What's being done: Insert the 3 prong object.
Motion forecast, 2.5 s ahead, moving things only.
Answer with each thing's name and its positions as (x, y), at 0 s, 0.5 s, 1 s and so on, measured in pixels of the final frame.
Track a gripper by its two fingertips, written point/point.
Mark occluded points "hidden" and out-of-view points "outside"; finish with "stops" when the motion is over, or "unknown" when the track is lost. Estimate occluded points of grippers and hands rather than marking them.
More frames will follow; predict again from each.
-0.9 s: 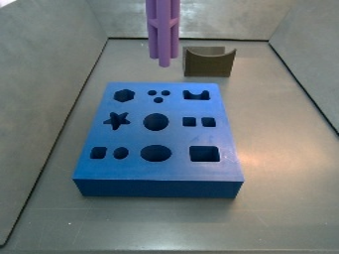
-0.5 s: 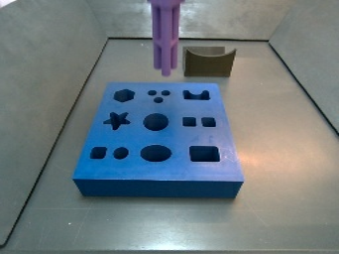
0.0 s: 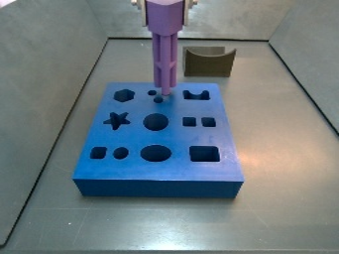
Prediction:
purple three-prong peg: (165, 41) (161, 48) (159, 51) (158, 51) (156, 66) (157, 74)
robot gripper: (145, 26)/(185, 25) (141, 34)/(181, 34) (138, 36)/(179, 37) (137, 36)/(177, 37) (138, 54)/(175, 55) (139, 63)/(175, 65)

